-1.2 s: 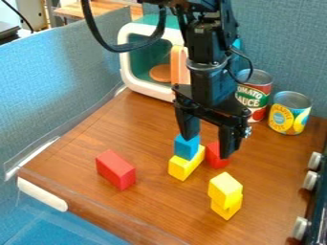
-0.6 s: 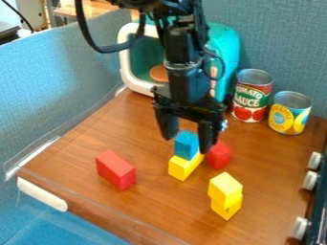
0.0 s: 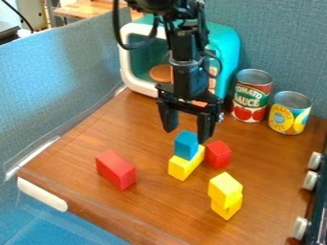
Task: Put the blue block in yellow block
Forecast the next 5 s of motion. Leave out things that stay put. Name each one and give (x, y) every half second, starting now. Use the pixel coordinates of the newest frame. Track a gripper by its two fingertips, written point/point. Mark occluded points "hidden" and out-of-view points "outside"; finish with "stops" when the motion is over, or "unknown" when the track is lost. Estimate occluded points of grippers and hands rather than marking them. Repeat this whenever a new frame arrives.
blue block: (186, 145) (186, 145) (186, 143) (186, 141) (204, 145) (251, 158) (251, 165) (238, 170) (231, 174) stops
black robot gripper: (171, 130)/(203, 142) (179, 128)/(210, 139) (178, 132)/(205, 142) (176, 136)/(201, 146) (194, 142)/(217, 155) (240, 151)/(264, 172) (239, 157)/(263, 180) (227, 164)/(250, 185) (219, 167)/(241, 188) (212, 162)/(245, 185) (210, 131)/(248, 153)

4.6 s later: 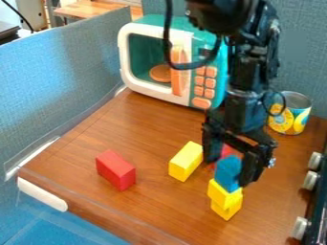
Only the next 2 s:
black robot gripper: (211, 161)/(245, 184) (209, 132)/(246, 154) (202, 137)/(239, 158) (196, 141)/(231, 162) (195, 142)/(229, 163)

